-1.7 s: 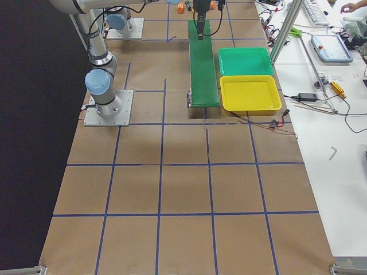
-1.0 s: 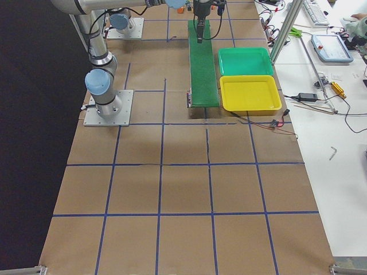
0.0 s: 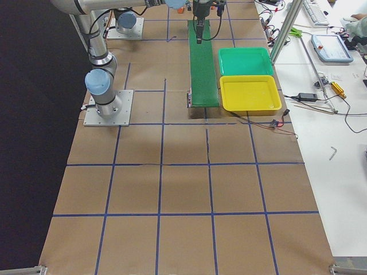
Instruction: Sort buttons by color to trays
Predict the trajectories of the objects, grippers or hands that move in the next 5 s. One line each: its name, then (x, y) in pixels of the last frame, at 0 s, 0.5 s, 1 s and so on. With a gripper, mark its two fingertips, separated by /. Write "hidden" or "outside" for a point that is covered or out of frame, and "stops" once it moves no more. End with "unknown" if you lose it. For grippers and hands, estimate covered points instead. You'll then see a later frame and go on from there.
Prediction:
orange cylinder: (181, 7) (181, 7) (181, 7) (181, 7) (180, 7) (180, 7) (180, 7) (181, 5) (185, 5) (191, 11) (198, 16)
robot's left gripper: outside outside outside (191, 3)/(180, 1) (187, 8)/(177, 6) (184, 11)/(174, 10) (183, 12)/(175, 11) (183, 10)/(177, 9) (187, 7)/(181, 6) (197, 8)/(190, 8) (203, 18)/(196, 18)
robot's right gripper: (201, 33)/(199, 44) (201, 33)/(199, 44) (201, 33)/(199, 44) (200, 33)/(199, 44) (197, 33)/(196, 44) (193, 33)/(192, 44) stops

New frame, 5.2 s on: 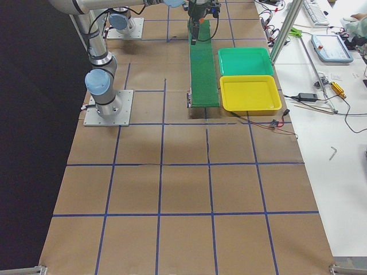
orange cylinder: (201, 19) (200, 23) (200, 27) (200, 32) (200, 36) (201, 41) (201, 46) (201, 51) (201, 56) (202, 61) (202, 66)
robot's left gripper: (203, 21)/(196, 21) (201, 27)/(194, 26) (202, 27)/(193, 26) (206, 18)/(195, 18) (202, 2)/(191, 3) outside outside/(186, 0) (192, 6)/(182, 8) (187, 9)/(181, 10) (186, 9)/(182, 9) (189, 1)/(184, 1)
robot's right gripper: (193, 33)/(193, 44) (193, 34)/(193, 44) (193, 34)/(193, 44) (193, 34)/(193, 44) (193, 34)/(193, 45) (191, 33)/(193, 44) (185, 32)/(196, 41) (181, 40)/(198, 44) (183, 45)/(199, 47) (182, 44)/(198, 46) (180, 43)/(196, 45)

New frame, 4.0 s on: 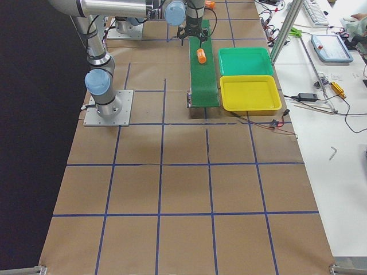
orange cylinder: (201, 56) (202, 61) (202, 67) (202, 73) (203, 79) (204, 85) (204, 92) (205, 101) (207, 119) (209, 123) (211, 126)
green push button: hidden hidden hidden hidden hidden hidden hidden hidden (199, 33) (199, 37) (200, 42)
robot's left gripper: (187, 9)/(181, 10) (186, 8)/(182, 9) (190, 0)/(185, 0) (198, 3)/(193, 3) (200, 16)/(195, 15) (201, 23)/(196, 23) (201, 27)/(195, 27) (205, 20)/(194, 20) (203, 8)/(192, 7) (200, 2)/(189, 0) (198, 4)/(188, 1)

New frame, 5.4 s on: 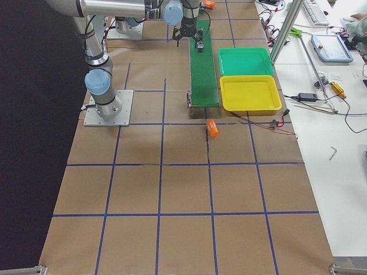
green push button: (200, 45) (200, 50) (201, 56) (201, 62) (201, 68) (205, 69) (221, 63) (229, 62) (231, 64) stops
yellow push button: hidden hidden hidden hidden (197, 6) hidden hidden hidden (201, 34) hidden hidden
robot's left gripper: (197, 7)/(187, 4) (195, 11)/(187, 8) (191, 11)/(188, 10) (192, 8)/(188, 8) (198, 10)/(194, 10) (200, 19)/(196, 18) (200, 25)/(196, 25) (204, 22)/(195, 22) (205, 11)/(194, 10) (204, 5)/(193, 4) (203, 5)/(193, 4)
robot's right gripper: (182, 47)/(197, 48) (192, 51)/(206, 50) (195, 57)/(209, 56) (193, 62)/(207, 61) (197, 69)/(203, 69) (201, 71)/(208, 70) (215, 63)/(222, 62) (232, 60)/(238, 58) (232, 61)/(239, 59) (224, 60)/(238, 57) (210, 53)/(224, 52)

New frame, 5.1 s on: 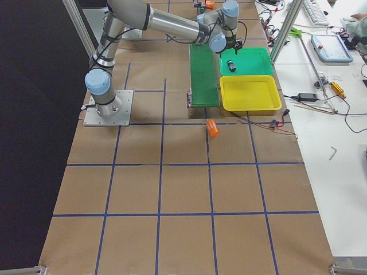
yellow push button: hidden (200, 49) (200, 54) (201, 59) (202, 64) (202, 69) (202, 74) (214, 75) (225, 76) (235, 77) (237, 82)
green push button: (202, 9) hidden hidden hidden hidden hidden (203, 9) (202, 14) (201, 20) (200, 25) hidden
robot's left gripper: (203, 5)/(193, 4) (205, 6)/(195, 5) (206, 9)/(197, 8) (206, 11)/(198, 10) (204, 11)/(200, 10) (204, 10)/(200, 9) (205, 12)/(200, 12) (202, 22)/(197, 22) (202, 24)/(195, 24) (208, 12)/(196, 12) (204, 2)/(193, 3)
robot's right gripper: (207, 53)/(222, 52) (193, 54)/(209, 53) (194, 54)/(209, 54) (196, 56)/(211, 57) (196, 60)/(210, 61) (194, 67)/(208, 68) (199, 75)/(206, 75) (206, 78)/(211, 78) (229, 77)/(235, 75) (239, 83)/(244, 81) (229, 81)/(243, 78)

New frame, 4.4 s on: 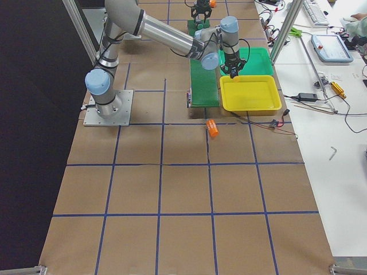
yellow push button: (235, 76) (237, 81) (239, 86) (241, 91) stops
green push button: (200, 25) hidden hidden hidden hidden (202, 54) (202, 57) (202, 62) (205, 66) (212, 67) (220, 69)
robot's left gripper: (207, 15)/(196, 16) (205, 5)/(194, 5) outside/(193, 1) outside/(195, 4) (199, 3)/(196, 8) (198, 5)/(197, 8) (199, 2)/(197, 5) (203, 8)/(198, 9) (203, 20)/(197, 20) (202, 24)/(196, 24) (205, 19)/(194, 18)
robot's right gripper: (240, 81)/(245, 80) (232, 83)/(243, 81) (216, 67)/(231, 66) (197, 58)/(212, 58) (196, 53)/(212, 52) (197, 50)/(211, 50) (195, 51)/(209, 51) (195, 61)/(208, 60) (198, 70)/(208, 70) (204, 75)/(209, 75) (215, 74)/(220, 73)

